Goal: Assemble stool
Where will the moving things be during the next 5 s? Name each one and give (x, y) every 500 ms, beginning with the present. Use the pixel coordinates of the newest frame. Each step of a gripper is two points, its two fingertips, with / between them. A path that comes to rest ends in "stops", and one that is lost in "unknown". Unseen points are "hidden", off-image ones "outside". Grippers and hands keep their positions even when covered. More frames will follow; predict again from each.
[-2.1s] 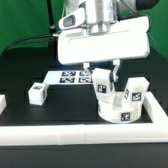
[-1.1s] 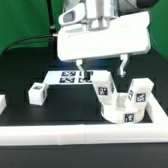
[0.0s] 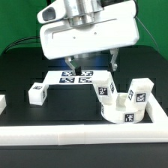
white stool leg with tags: (105, 89) (105, 89) (105, 89) (105, 89) (105, 89) (104, 89) (103, 89) (106, 89) (116, 89) (119, 89) (124, 88)
white stool leg with tags: (139, 95) (139, 95) (139, 95) (139, 95) (139, 95) (138, 96) (135, 97) (135, 101) (135, 106) (129, 107) (123, 106)
round white stool seat: (123, 109) (123, 109) (123, 109) (123, 109) (123, 109) (122, 109) (121, 110) (124, 112) (130, 117) stops
gripper: (80, 75)/(109, 70) (83, 74)/(111, 70) (83, 75)/(112, 70) (83, 79)/(112, 71) (89, 83)/(115, 72) (93, 87)/(112, 74) (98, 84)/(107, 77) (97, 84)/(109, 78) (106, 82)/(122, 81) (109, 81)/(124, 82) (114, 79)/(124, 81)

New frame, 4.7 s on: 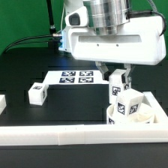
white stool leg with tags: (120, 88) (127, 87) (129, 87) stops
white stool leg with tags: (128, 107) (120, 106) (117, 105) stops
gripper: (110, 80)/(124, 82) (118, 78)/(126, 81) (121, 76)/(127, 81) (127, 63)/(141, 69) (120, 66)/(145, 68) (117, 68)/(147, 65) (119, 69)/(150, 62) (121, 71)/(147, 62) (127, 71)/(140, 62) (129, 72)/(129, 64) (134, 74)/(125, 65)

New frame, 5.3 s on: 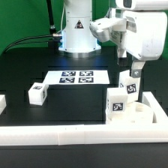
white stool leg with tags: (129, 87) (129, 87) (129, 87) (130, 88) (130, 89) (131, 90) (132, 90) (136, 91) (138, 92) (140, 92) (142, 92)
white stool leg with tags: (117, 105) (117, 105) (117, 105) (112, 103) (103, 99) (103, 99) (103, 98) (105, 97) (109, 96) (113, 94) (116, 93)
round white stool seat: (129, 118) (129, 118) (129, 118) (127, 118) (120, 117) (120, 117) (121, 117) (122, 117) (124, 117) (127, 116) (130, 115)
gripper: (134, 76)/(123, 67) (132, 82)/(122, 72) (129, 83)/(123, 76) (127, 82)/(125, 76) (126, 82)/(134, 78) (126, 82)/(134, 78) (126, 82)/(134, 78) (127, 83)/(140, 80) (133, 82)/(149, 81) (133, 82)/(149, 83) (139, 80)/(151, 84)

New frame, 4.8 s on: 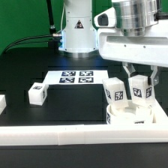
white stool leg with tags: (115, 94) (117, 91) stops
gripper: (136, 81)/(150, 84) (143, 79)/(151, 84) (142, 73)/(156, 81) (145, 64)/(166, 70) (140, 63)/outside (139, 66)/outside (140, 68)/(164, 61) (145, 71)/(156, 62) (150, 71)/(149, 63) (151, 77)/(141, 68) (144, 87)/(136, 76)

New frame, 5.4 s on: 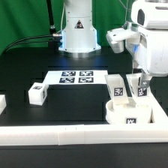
white stool leg with tags: (140, 91) (141, 91) (142, 91) (144, 91) (145, 92) (147, 92) (148, 91) (149, 91) (147, 92) stops
white stool leg with tags: (117, 90) (118, 90) (119, 91) (119, 91) (119, 91) (119, 90) (119, 89) (119, 87) (117, 89) stops
gripper: (143, 85)/(137, 78) (140, 85)/(139, 79) (137, 84)/(145, 79) (138, 82)/(151, 80) (139, 81)/(155, 81) (143, 80)/(158, 83) (145, 80)/(158, 84) (150, 79)/(156, 84) (151, 79)/(156, 85) (153, 66)/(163, 74) (146, 70)/outside

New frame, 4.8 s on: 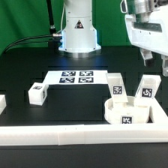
gripper: (151, 68)/(166, 74) (144, 71)/outside (140, 74)/outside (138, 75)/(166, 69) (141, 77)/(158, 68) (146, 80)/(153, 71) (145, 88)/(148, 78) (145, 86)/(147, 80) (143, 85)/(149, 80) (139, 84)/(152, 82) (137, 83)/(153, 83)

